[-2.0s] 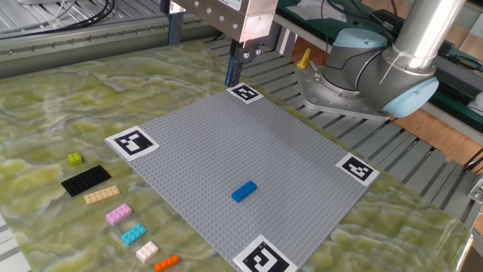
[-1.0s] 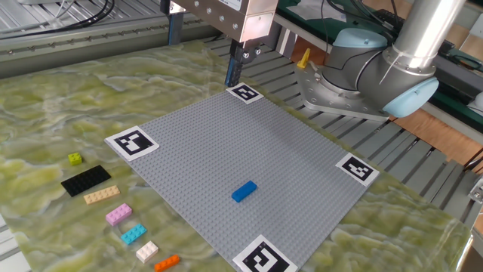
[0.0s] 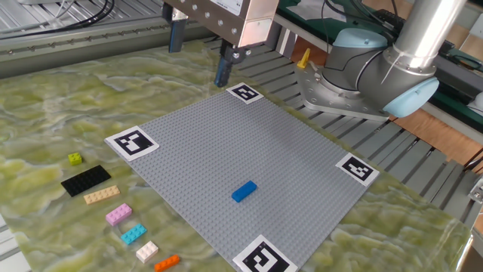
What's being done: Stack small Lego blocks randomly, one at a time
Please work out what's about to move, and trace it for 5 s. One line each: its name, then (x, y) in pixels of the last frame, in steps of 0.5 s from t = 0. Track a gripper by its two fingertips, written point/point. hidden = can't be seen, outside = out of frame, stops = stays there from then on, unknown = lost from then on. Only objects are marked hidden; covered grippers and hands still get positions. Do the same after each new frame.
gripper: (197, 69)/(193, 66) (194, 69)/(190, 67) (205, 74)/(201, 72) (217, 81)/(214, 79) (225, 96)/(221, 94) (221, 93)/(217, 91) (227, 93)/(223, 91) (226, 88)/(222, 86) (217, 92)/(214, 90) (198, 126)/(186, 119) (173, 160)/(161, 151)

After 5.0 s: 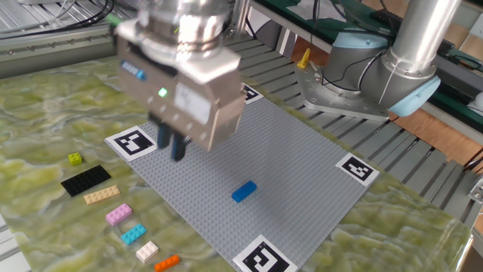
gripper: (176, 156)/(164, 147) (161, 173)/(149, 164) (165, 176)/(152, 167) (162, 186)/(149, 177) (153, 206)/(141, 196) (148, 213)/(136, 203) (126, 211)/(114, 202) (119, 210)/(107, 202) (116, 215)/(104, 207) (120, 223)/(98, 205) (122, 225)/(100, 207)

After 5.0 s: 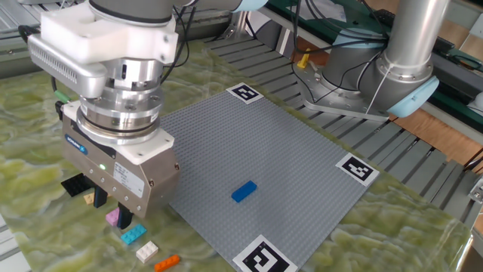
pink Lego brick: (118, 215) (118, 215) (118, 215) (116, 213) (115, 213) (115, 213) (115, 213) (115, 213) (114, 212) (120, 203) (143, 190)
gripper: (122, 225)/(100, 207) (121, 224)/(100, 206) (117, 218)/(106, 209) (117, 218)/(107, 209) (118, 218)/(108, 210) (118, 218)/(108, 209) (119, 220)/(108, 211) (114, 215)/(111, 213) (114, 214)/(111, 211) (120, 205)/(117, 202) (147, 189)/(144, 186)

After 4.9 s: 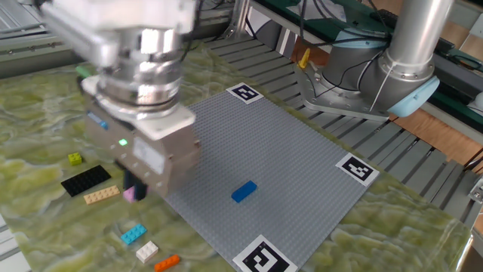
pink Lego brick: (134, 192) (177, 182) (197, 179) (197, 179) (199, 180) (216, 177) (225, 175) (228, 173) (224, 173) (232, 179) (235, 182)
gripper: (134, 195)/(131, 192) (174, 181)/(171, 179) (200, 181)/(196, 178) (198, 180)/(195, 177) (199, 183)/(196, 180) (218, 180)/(215, 177) (228, 177)/(224, 175) (229, 176)/(226, 173) (224, 175)/(221, 172) (233, 182)/(230, 180) (235, 186)/(232, 184)

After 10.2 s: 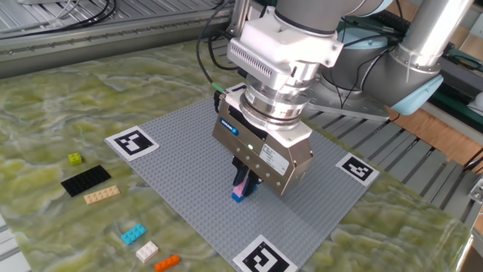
gripper: (243, 191)/(240, 188) (243, 191)/(240, 189) (243, 192)/(240, 190) (242, 193)/(239, 190) (241, 193)/(238, 190) (247, 192)/(243, 189) (255, 196)/(235, 181) (264, 189)/(244, 174) (275, 194)/(254, 179) stops

